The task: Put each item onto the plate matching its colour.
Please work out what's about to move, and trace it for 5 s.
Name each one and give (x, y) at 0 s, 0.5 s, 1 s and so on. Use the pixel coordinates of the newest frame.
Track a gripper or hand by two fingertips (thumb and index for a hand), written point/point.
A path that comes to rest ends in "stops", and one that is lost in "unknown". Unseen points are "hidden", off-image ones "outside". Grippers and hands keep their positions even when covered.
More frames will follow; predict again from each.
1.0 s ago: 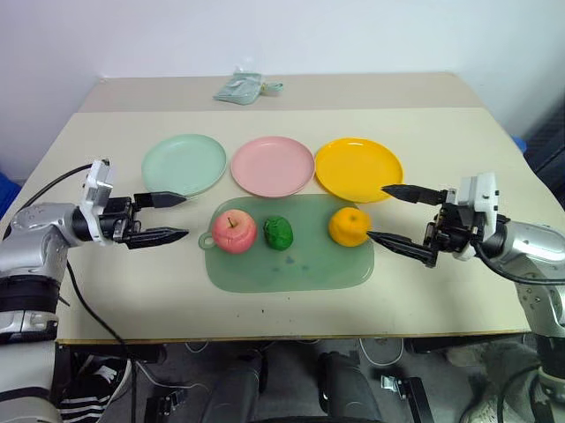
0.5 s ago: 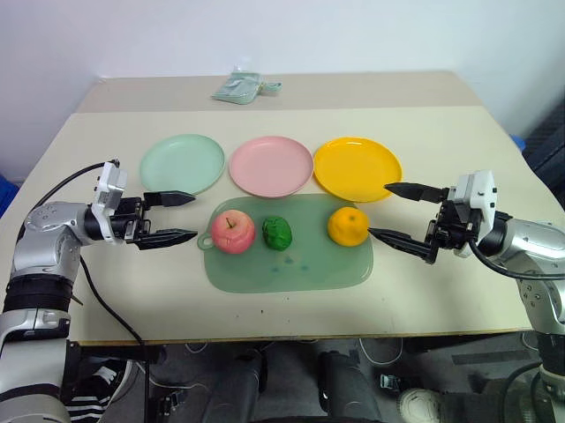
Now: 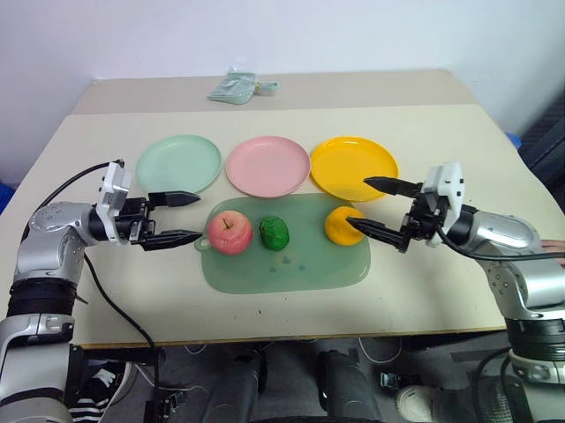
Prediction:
pink-red apple: (230, 233) (230, 233) (230, 233) (230, 233) (231, 233) (232, 234) (233, 229) (243, 195) (270, 153) (273, 154) (275, 155)
left gripper: (201, 197)/(203, 234) (207, 205)/(210, 244) (210, 204)/(213, 243) (212, 204)/(214, 243) (218, 205)/(220, 244) (232, 208)/(238, 247) (238, 206)/(245, 241) (243, 173)/(257, 200) (264, 132)/(287, 154) (265, 141)/(282, 170) (264, 198)/(262, 237)
right gripper: (363, 180)/(345, 219) (343, 198)/(325, 230) (344, 207)/(330, 236) (347, 204)/(331, 233) (348, 193)/(331, 226) (350, 172)/(334, 210) (348, 169)/(334, 210) (351, 167)/(334, 204) (361, 143)/(332, 173) (358, 155)/(334, 190) (353, 187)/(340, 231)
human hand: (560, 264)/(538, 255) (548, 279)/(530, 264) (548, 279)/(530, 264) (549, 280)/(530, 264) (548, 280)/(530, 264) outside outside outside (549, 281)/(531, 265) (550, 282)/(532, 265) outside

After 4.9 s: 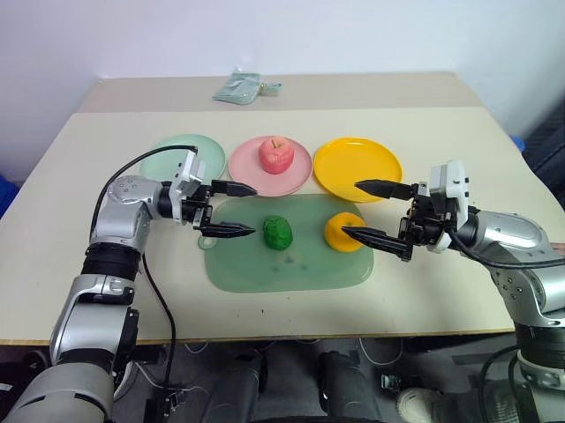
green lime: (276, 233) (277, 232) (272, 219) (236, 168) (198, 160) (185, 165) (196, 168) (199, 168) (202, 168) (197, 168) (195, 168)
orange: (343, 232) (343, 232) (343, 232) (343, 232) (343, 232) (343, 232) (341, 227) (342, 202) (359, 144) (354, 160) (352, 167)
left gripper: (258, 192)/(256, 231) (281, 216)/(281, 253) (272, 207)/(277, 234) (227, 161)/(246, 176) (188, 155)/(210, 164) (172, 152)/(204, 157) (221, 143)/(241, 177) (236, 160)/(250, 194) (248, 167)/(260, 201) stops
right gripper: (354, 184)/(341, 228) (351, 195)/(338, 240) (349, 191)/(336, 237) (347, 182)/(331, 227) (336, 163)/(315, 201) (338, 159)/(314, 194) (357, 188)/(338, 223) (357, 175)/(334, 205) (373, 128)/(343, 153) (376, 137)/(345, 155) (380, 118)/(348, 136)

